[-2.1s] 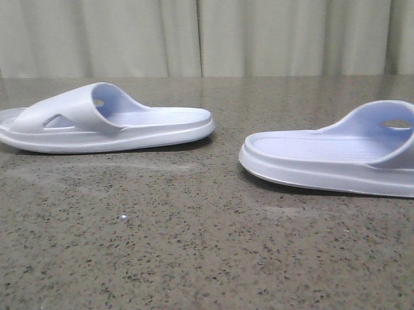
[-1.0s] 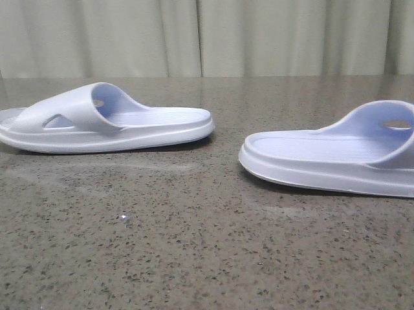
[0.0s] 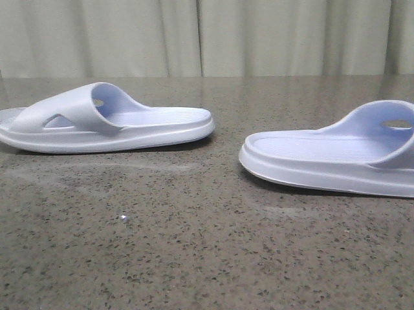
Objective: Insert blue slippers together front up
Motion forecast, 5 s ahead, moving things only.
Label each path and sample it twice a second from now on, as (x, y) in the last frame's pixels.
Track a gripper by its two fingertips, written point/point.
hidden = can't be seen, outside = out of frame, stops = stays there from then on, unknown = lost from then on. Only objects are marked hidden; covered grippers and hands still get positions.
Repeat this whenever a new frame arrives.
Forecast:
pale blue slipper: (365, 154) (365, 154) (365, 154) (365, 154) (365, 154) (365, 154) (365, 154) (364, 153) (358, 152) (353, 150) (349, 149)

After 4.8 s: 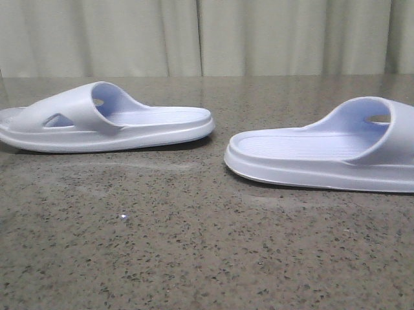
pale blue slipper: (105, 121) (106, 121) (107, 120) (108, 119) (98, 77) (116, 57) (141, 43) (147, 47) (139, 49) (137, 41) (130, 77)
pale blue slipper: (350, 149) (348, 147) (346, 146) (344, 144) (334, 71) (311, 45) (285, 30) (246, 37) (230, 43) (228, 37) (214, 67)
left gripper: outside outside outside (25, 107)/(16, 119) (9, 52)/(4, 64) (27, 29)/(20, 42) (54, 15)/(44, 29) (70, 5)/(58, 20) (64, 3)/(52, 13) (56, 1)/(45, 5) (51, 47)/(38, 56)
right gripper: outside outside outside outside outside outside outside (331, 36)/(343, 48) (330, 33)/(340, 47) (353, 12)/(360, 28) (367, 2)/(374, 13)

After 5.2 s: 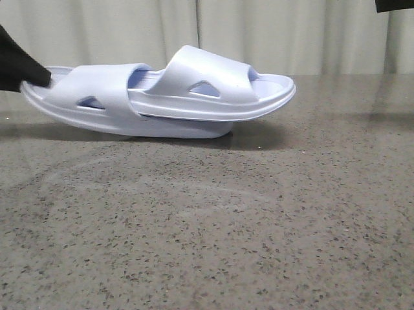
pale blue slipper: (126, 104) (122, 113) stops
pale blue slipper: (205, 88) (197, 83) stops
left gripper: (50, 79)/(35, 92) (46, 87)/(26, 108) outside outside outside outside outside outside outside outside outside

